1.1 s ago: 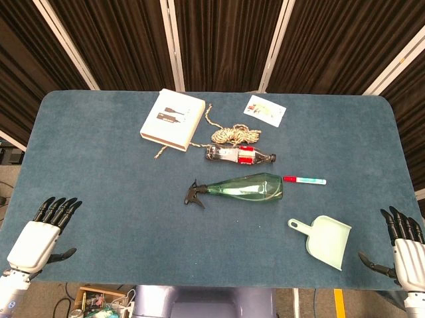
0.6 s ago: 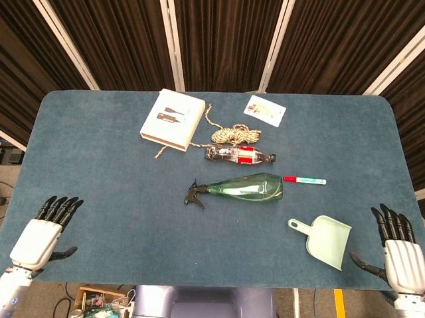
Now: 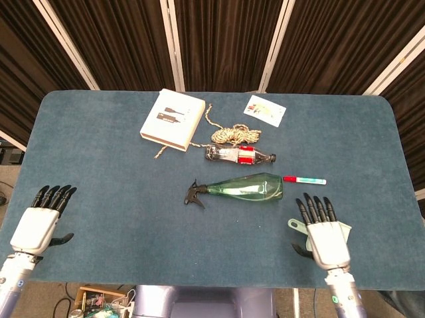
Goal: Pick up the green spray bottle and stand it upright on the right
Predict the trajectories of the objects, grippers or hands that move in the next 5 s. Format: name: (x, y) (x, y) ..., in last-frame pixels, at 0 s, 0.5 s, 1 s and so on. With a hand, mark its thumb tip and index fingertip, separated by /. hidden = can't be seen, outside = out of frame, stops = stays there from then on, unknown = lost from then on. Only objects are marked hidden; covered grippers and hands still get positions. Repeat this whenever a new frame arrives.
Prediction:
green spray bottle: (242, 188) (242, 188) (241, 187) (241, 186) (249, 174) (259, 175) (257, 160) (254, 145) (281, 135) (306, 147) (291, 170)
marker with red cap: (305, 180) (305, 180) (305, 180) (305, 180) (305, 180) (310, 195) (316, 212) (317, 215) stops
left robot hand: (73, 234)/(76, 188) (69, 230)/(69, 183) (63, 225)/(59, 179) (56, 222)/(50, 177) (57, 220)/(50, 176) (60, 221)/(55, 177) (65, 221)/(60, 177) (66, 222)/(62, 178) (66, 223)/(64, 178) (70, 224)/(68, 179) (72, 225)/(71, 180)
right robot hand: (292, 244)/(297, 199) (254, 226)/(251, 193) (231, 210)/(227, 184) (219, 195)/(216, 172) (224, 178)/(224, 156) (236, 172)/(234, 148) (235, 166)/(236, 134) (236, 155)/(245, 112) (263, 142)/(292, 104) (292, 149)/(324, 123) (280, 173)/(309, 147)

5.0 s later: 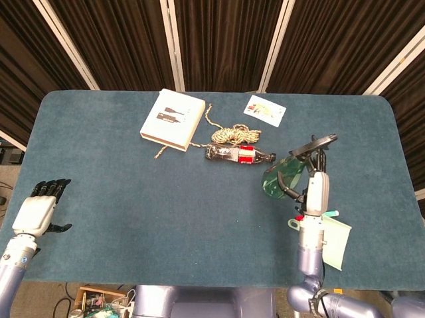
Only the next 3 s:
green spray bottle: (291, 170) (281, 180) (282, 186) (283, 193) (275, 195) stops
right robot hand: (280, 173)/(309, 147) (270, 182)/(297, 160) (273, 187)/(300, 165) (274, 194)/(303, 170) (265, 199)/(292, 174) (255, 204)/(283, 176) (263, 206)/(292, 175)

